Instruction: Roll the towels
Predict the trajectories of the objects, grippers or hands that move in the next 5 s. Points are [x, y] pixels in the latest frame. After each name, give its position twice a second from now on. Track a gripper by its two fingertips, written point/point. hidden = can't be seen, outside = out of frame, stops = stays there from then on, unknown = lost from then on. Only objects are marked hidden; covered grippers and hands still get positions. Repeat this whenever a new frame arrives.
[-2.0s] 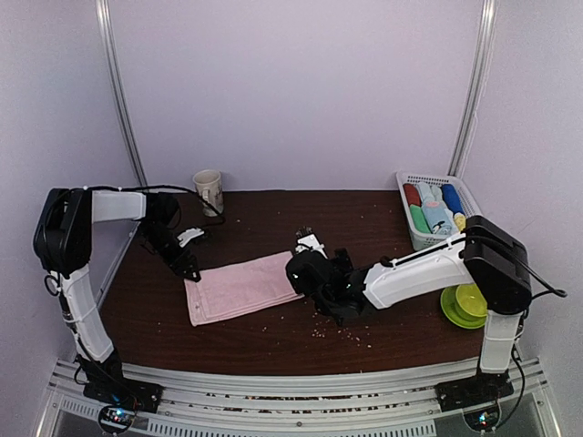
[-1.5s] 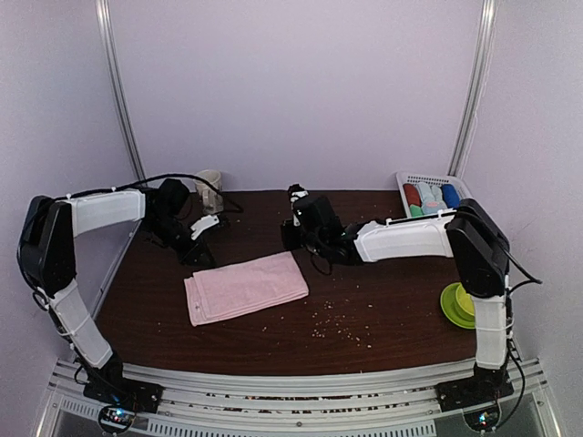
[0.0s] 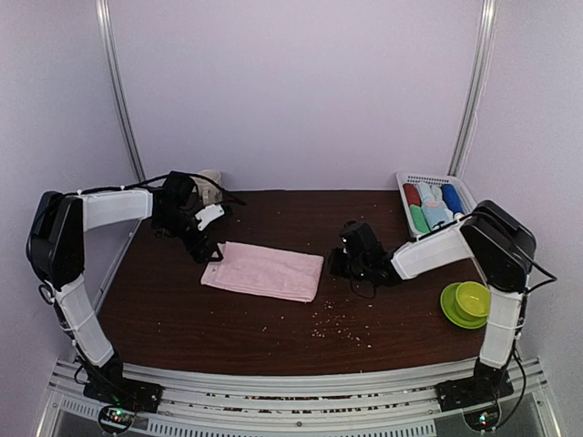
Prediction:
pink towel: [264, 271] [267, 269] [275, 263] [282, 258] [283, 257] [284, 256] [278, 259] [277, 260] [277, 260] [277, 262] [276, 270]
robot's left gripper: [210, 237]/[221, 259] [213, 259]/[221, 288] [203, 256]/[212, 286] [220, 216]/[234, 242] [233, 195]/[249, 221] [232, 234]/[245, 261] [231, 257]/[232, 293] [242, 282]/[235, 318] [254, 281]/[249, 300] [252, 292]/[252, 293] [252, 311]/[251, 312]
robot's right gripper: [329, 261]/[335, 263] [319, 248]/[343, 253] [316, 240]/[351, 243] [327, 229]/[362, 232] [310, 239]/[341, 241] [302, 269]/[327, 270] [285, 296]/[313, 293] [318, 263]/[353, 252] [332, 249]/[369, 238] [332, 256]/[366, 237] [311, 306]/[327, 267]

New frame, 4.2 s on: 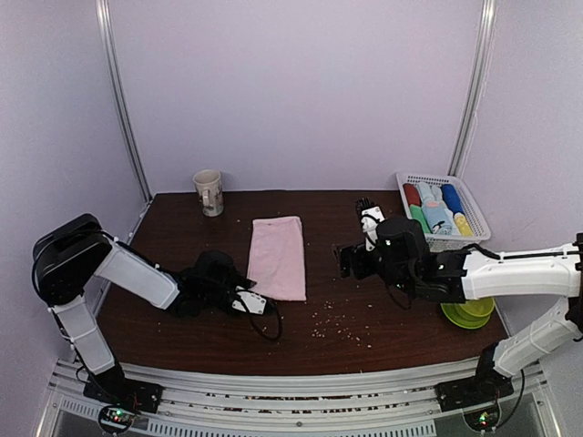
pink towel: [277, 260] [277, 264] [275, 274] [272, 280] [270, 283] [268, 285] [267, 283] [267, 280] [267, 278] stops
robot's left gripper: [254, 282]/[251, 294] [253, 298]/[253, 299] [246, 313]/[245, 313] [241, 315]/[241, 316] [240, 317]/[240, 318] [241, 304]/[226, 338] [237, 311]/[226, 342] [236, 308]/[231, 330] [237, 304]/[235, 318] [235, 307]/[233, 316] [235, 310]/[235, 310]
robot's right gripper: [333, 249]/[370, 236] [321, 278]/[350, 248] [307, 331]/[313, 291] [291, 338]/[295, 303] [286, 327]/[286, 318] [279, 326]/[279, 325] [277, 320]/[278, 320] [278, 318]/[278, 318] [281, 314]/[281, 314] stops

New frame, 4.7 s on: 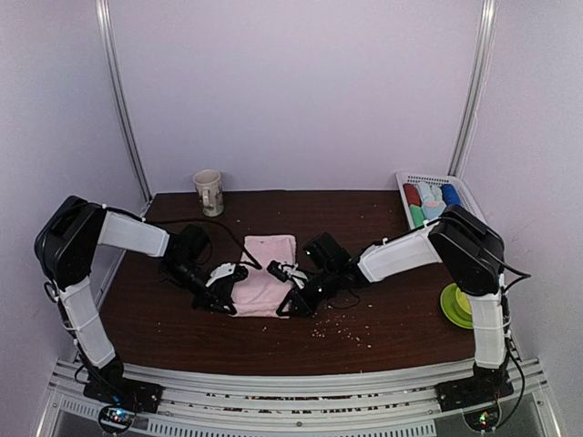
pink towel: [265, 277] [266, 273] [267, 270] [267, 270] [268, 270] [269, 268] [270, 264] stops
robot's left gripper: [235, 312]/[235, 312] [234, 303]/[234, 304] [225, 278]/[227, 288] [245, 291]/[245, 293] [247, 298]/[247, 299] [247, 296]/[247, 296] [249, 291]/[249, 291] stops
robot's right gripper: [280, 312]/[280, 312] [280, 307]/[280, 307] [281, 306]/[282, 306] [283, 305]/[283, 305] [283, 305]/[283, 305] [280, 302]/[286, 300] [307, 292]/[316, 286] [291, 304]/[291, 304] [276, 289]/[276, 289] [286, 288]/[286, 288] [298, 294]/[303, 276]

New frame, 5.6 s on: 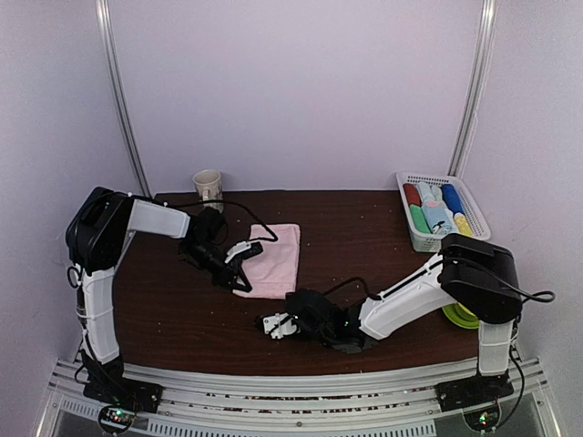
pink towel: [271, 262] [270, 262] [269, 261] [267, 264] [263, 268] [261, 276] [261, 278] [261, 279] [263, 280] stops
robot's left gripper: [249, 290]/[249, 290] [248, 291]/[248, 291] [247, 290]/[247, 291] [228, 274]/[227, 290] [219, 285]/[217, 309] [232, 287]/[228, 314] [235, 297]/[232, 316] [236, 309]/[236, 310] [241, 314]/[241, 315] [238, 315]/[238, 316] [237, 315]/[236, 316]
robot's right gripper: [291, 314]/[289, 294] [284, 298]/[282, 285] [282, 291]/[281, 289] [280, 298]/[280, 297] [278, 303]/[278, 301] [274, 311]/[274, 310] [277, 314]/[277, 313] [277, 314]/[277, 313] [288, 316]/[289, 303] [307, 308]/[308, 282] [291, 317]/[291, 291]

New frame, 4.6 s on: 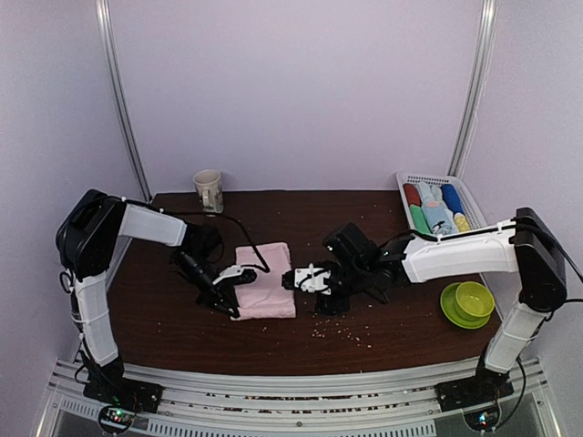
robot's left gripper: [238, 315]/[238, 316] [236, 315]/[236, 315] [234, 315]/[234, 315] [232, 310]/[230, 313] [229, 298]/[227, 306] [226, 284]/[223, 302] [234, 292]/[230, 314] [237, 298]/[233, 317] [237, 302]/[233, 317] [237, 302]/[236, 305] [240, 304]/[240, 305]
robot's right gripper: [308, 312]/[308, 285] [288, 319]/[289, 295] [278, 307]/[279, 300] [275, 311]/[276, 310] [277, 310]/[277, 308] [280, 308]/[281, 308] [281, 307]/[282, 306] [282, 306]/[282, 306] [282, 306]/[283, 306] [282, 306]/[283, 306] [293, 298]/[298, 293]

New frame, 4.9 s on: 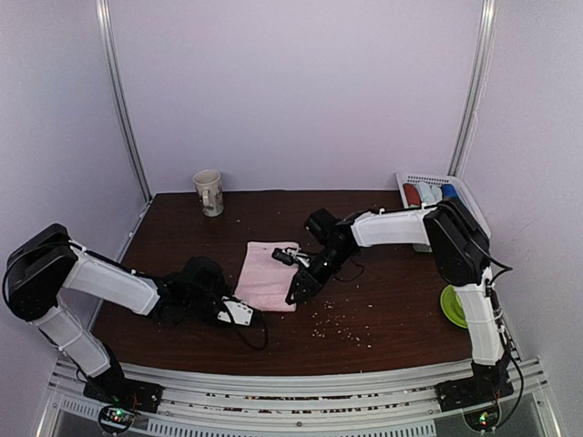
robot's left gripper: [240, 303]/[240, 305] [243, 303]/[243, 304] [241, 303]/[241, 304] [240, 309]/[239, 310] [238, 309]/[237, 310] [228, 300]/[221, 318] [217, 290]/[213, 310] [226, 296]/[223, 314] [236, 294]/[233, 311] [240, 299]/[239, 302] [249, 298]/[249, 300]
robot's right gripper: [289, 301]/[293, 297] [311, 309]/[316, 286] [298, 323]/[297, 295] [286, 312]/[283, 288] [283, 307]/[282, 303] [279, 310]/[279, 307] [273, 308]/[274, 305] [272, 309]/[272, 306] [274, 313]/[274, 311] [277, 313]/[277, 312] [287, 313]/[290, 305]

